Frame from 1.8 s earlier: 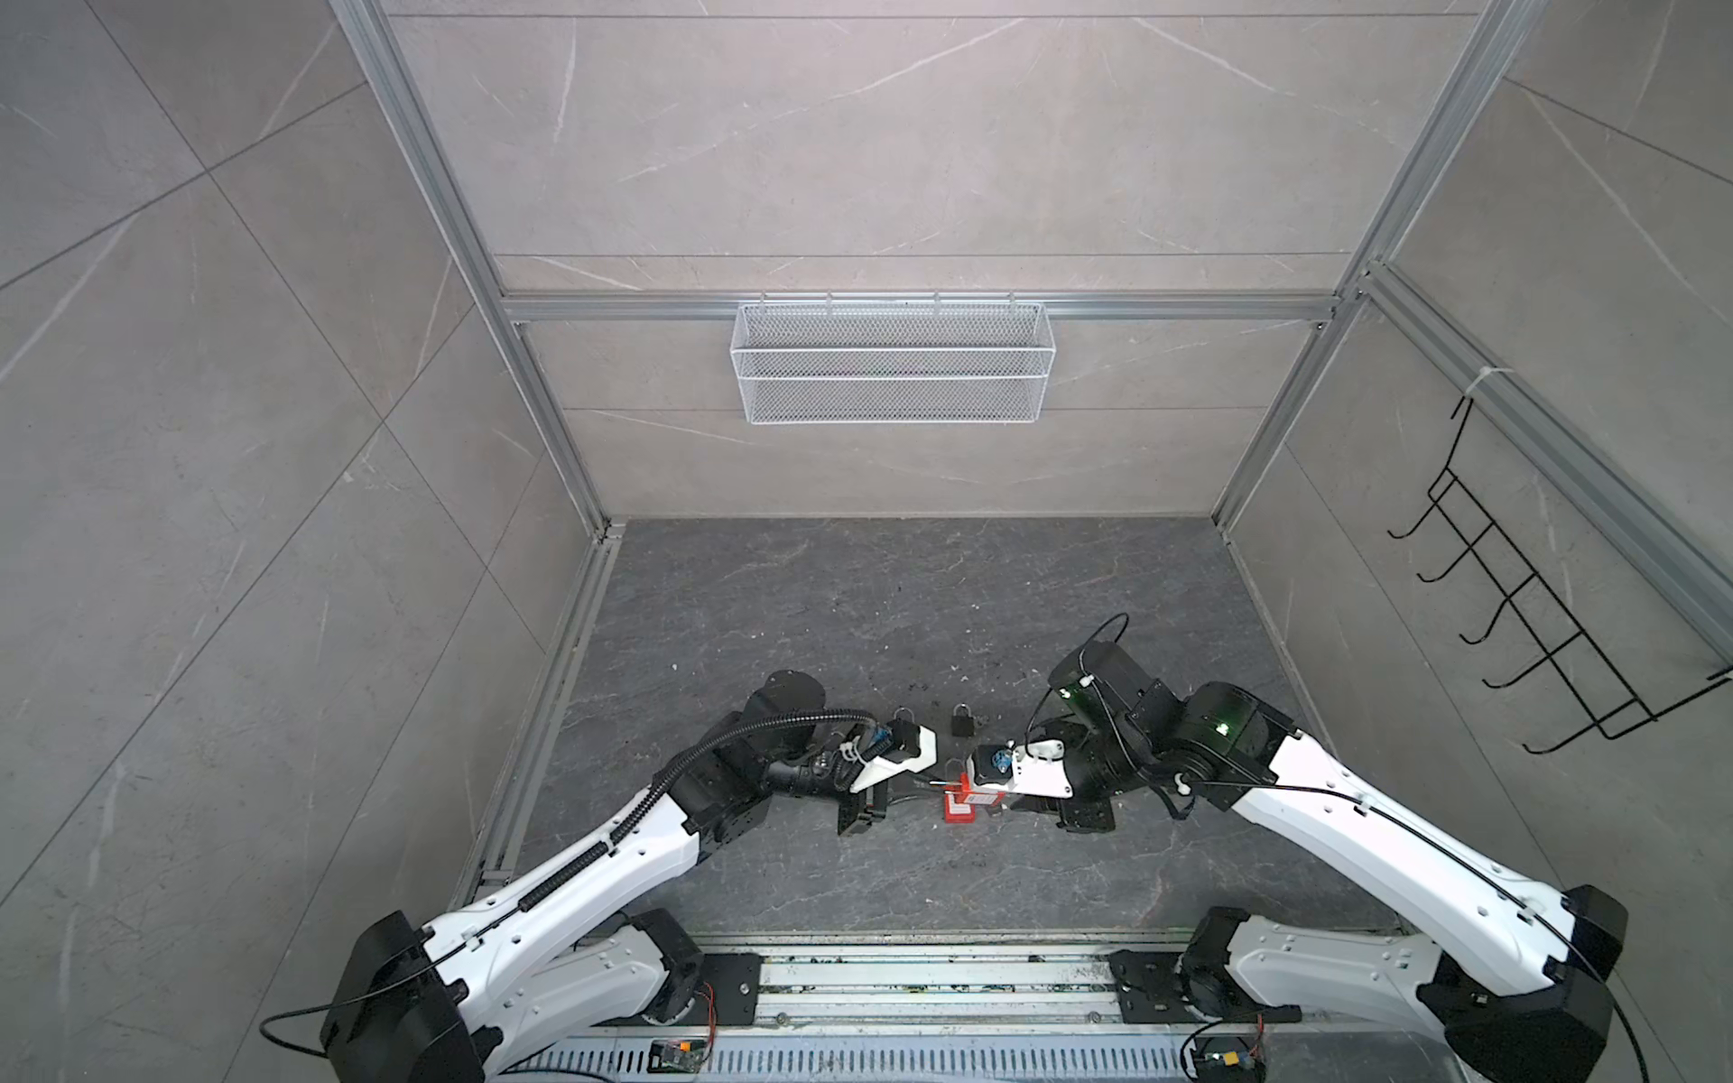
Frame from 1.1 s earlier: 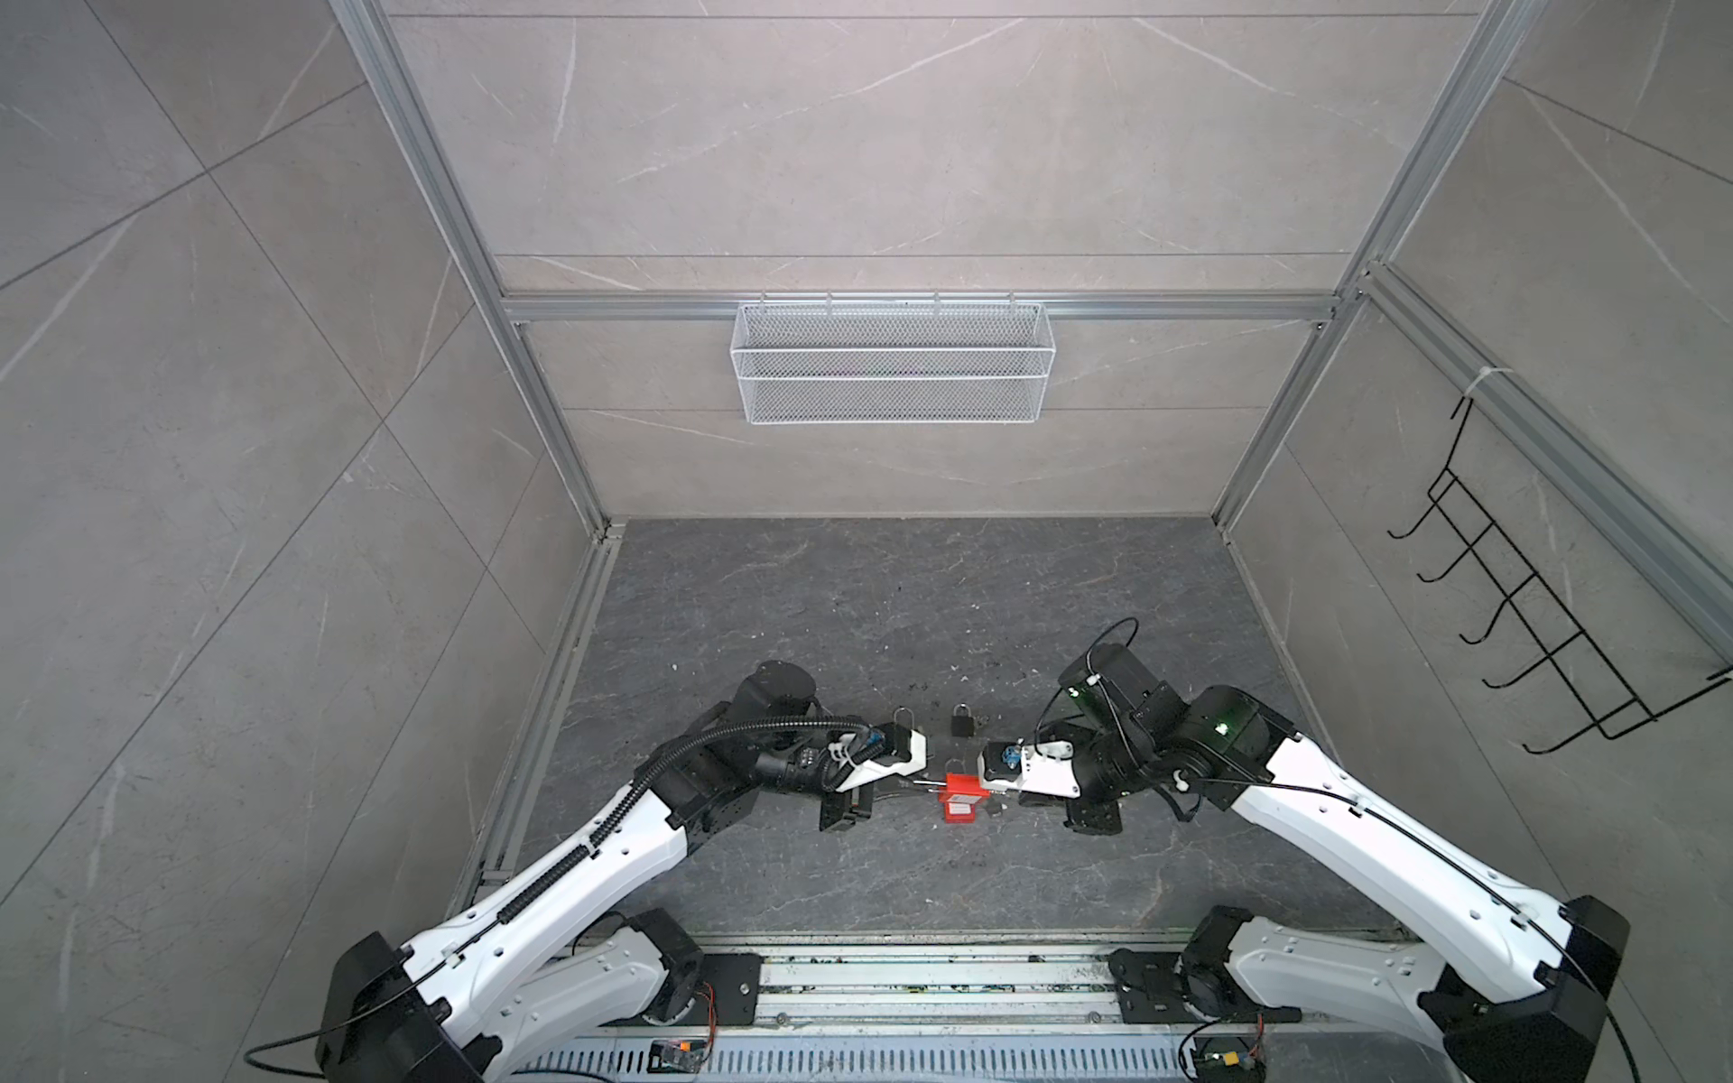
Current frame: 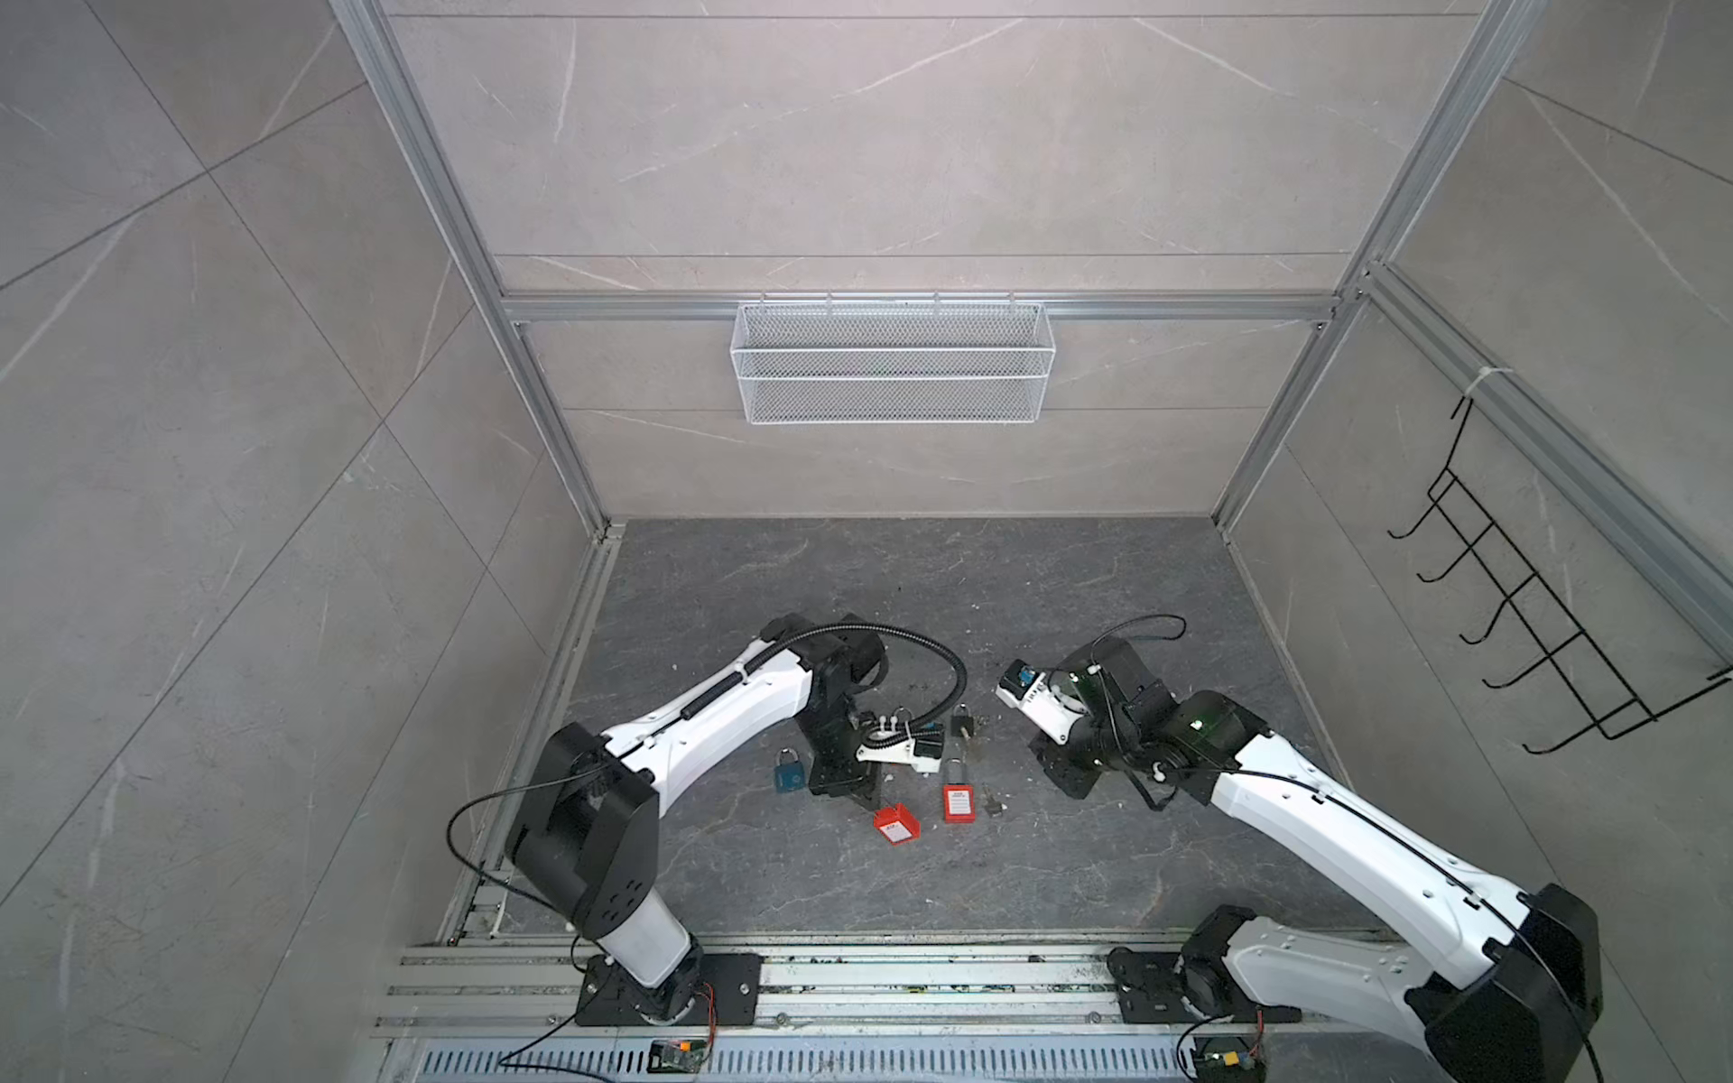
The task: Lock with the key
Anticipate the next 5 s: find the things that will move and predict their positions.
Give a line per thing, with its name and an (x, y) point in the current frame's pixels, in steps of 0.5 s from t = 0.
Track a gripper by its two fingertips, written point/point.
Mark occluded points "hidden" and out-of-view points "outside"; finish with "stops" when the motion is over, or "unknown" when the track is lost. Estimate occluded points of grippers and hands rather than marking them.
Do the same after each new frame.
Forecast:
robot's left gripper: (877, 805)/(877, 805) (879, 803)/(879, 803) (886, 794)/(886, 795) (897, 779)/(897, 788) (905, 733)/(909, 752) (860, 725)/(871, 745) (855, 738)/(865, 758) stops
robot's right gripper: (1033, 748)/(1035, 746) (1022, 745)/(1029, 740) (1016, 737)/(1030, 730) (1012, 738)/(1035, 730) (999, 750)/(1024, 744) (950, 748)/(975, 741) (945, 751)/(967, 746) (952, 748)/(973, 744) (942, 752)/(957, 749) (936, 756)/(951, 756) (931, 771)/(946, 770)

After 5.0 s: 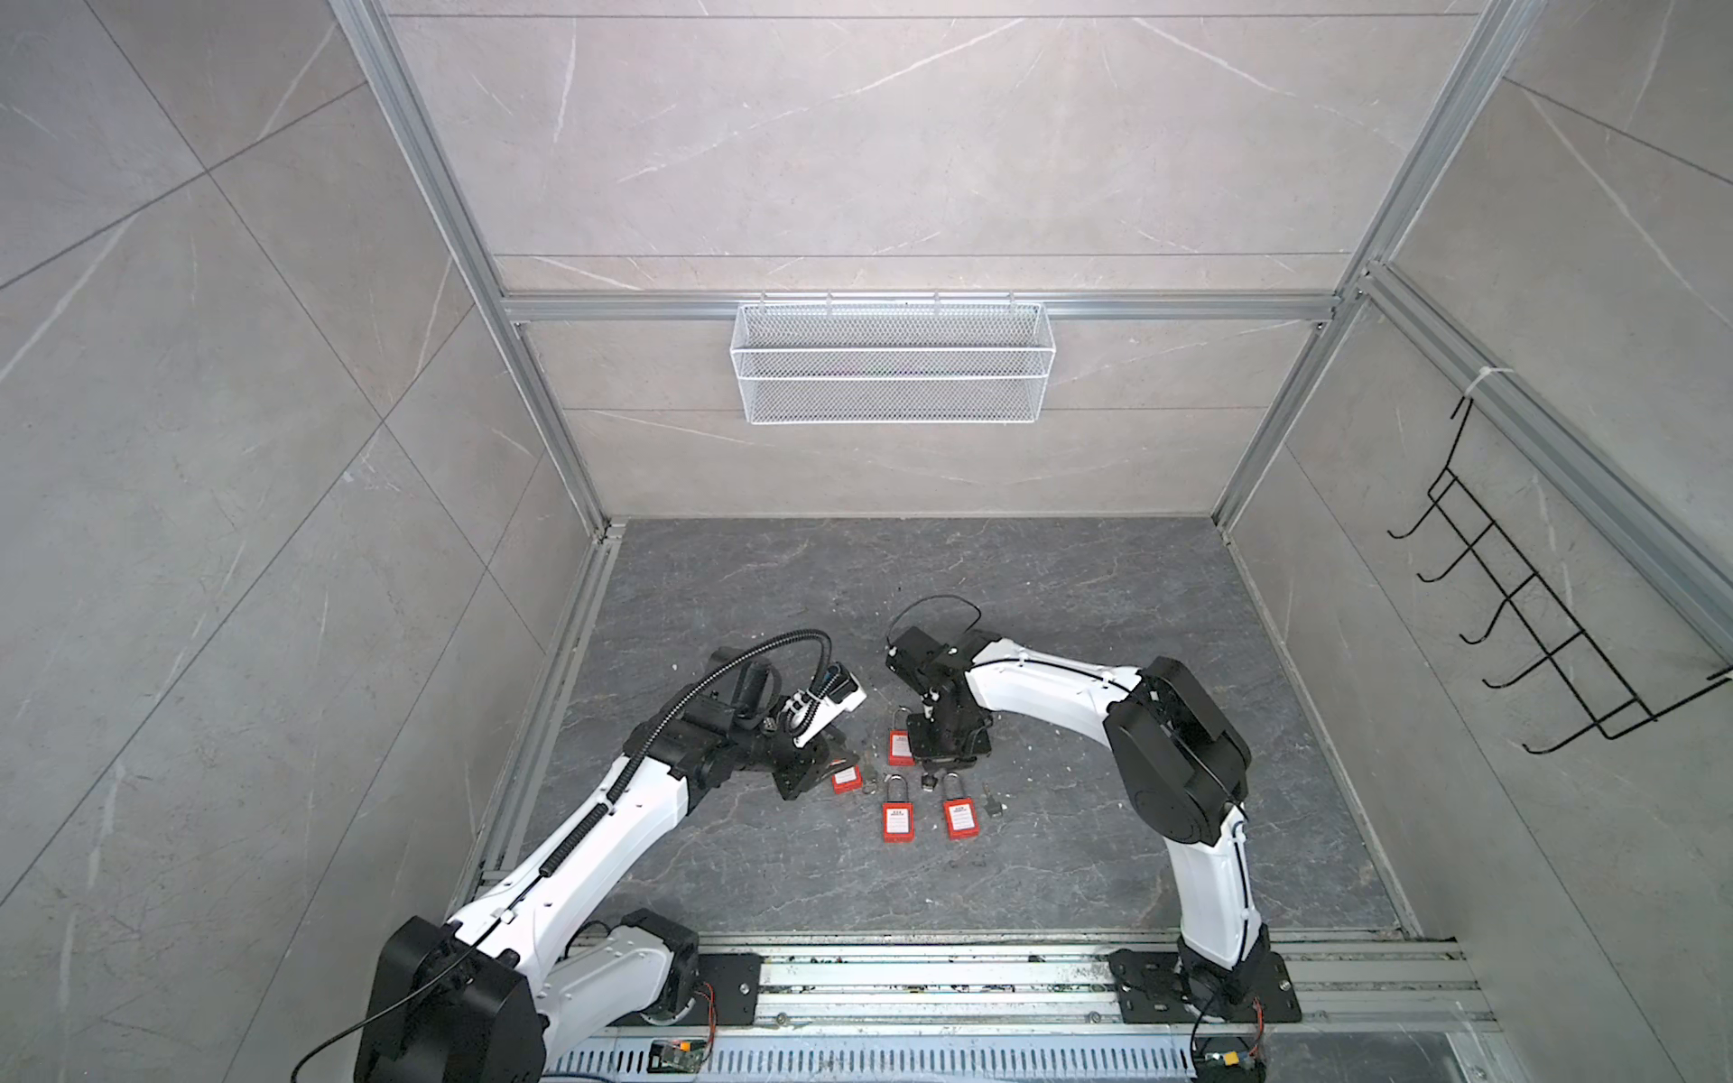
robot's left gripper: (844, 740)/(854, 759) (844, 740)/(854, 759) (844, 737)/(854, 757) (844, 737)/(854, 757) (844, 737)/(854, 756) (842, 736)/(852, 755) (820, 717)/(833, 733) stops
robot's right gripper: (931, 771)/(946, 770) (928, 783)/(949, 780) (933, 790)/(954, 784) (948, 823)/(989, 814) (946, 829)/(980, 822) (957, 815)/(986, 809) (922, 771)/(952, 764) (913, 787)/(936, 782) (919, 783)/(938, 779) (924, 795)/(938, 792) (921, 808)/(939, 805)

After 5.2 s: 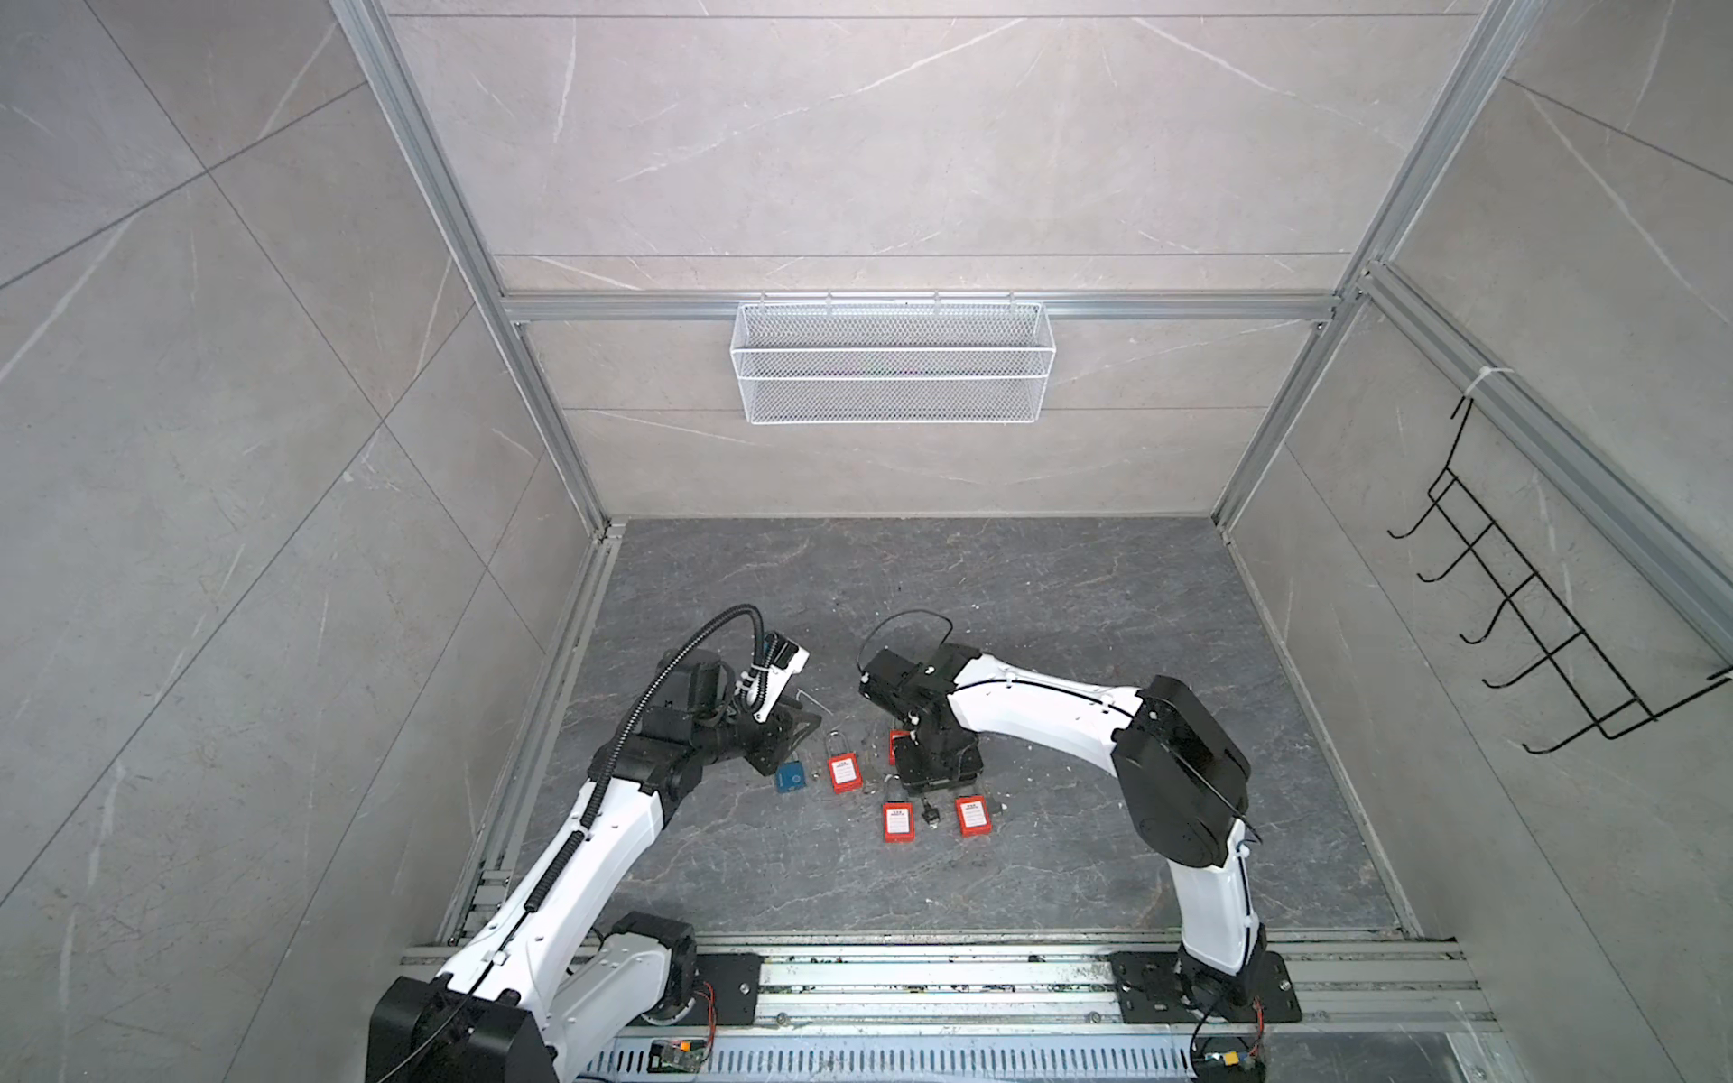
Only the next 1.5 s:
robot's left gripper: (801, 706)/(816, 719) (766, 680)/(788, 688) (703, 696)/(738, 697) (659, 703)/(722, 699)
robot's right gripper: (919, 791)/(949, 785) (960, 694)/(1000, 688) (1085, 695)/(1154, 691) (1096, 685)/(1161, 686)

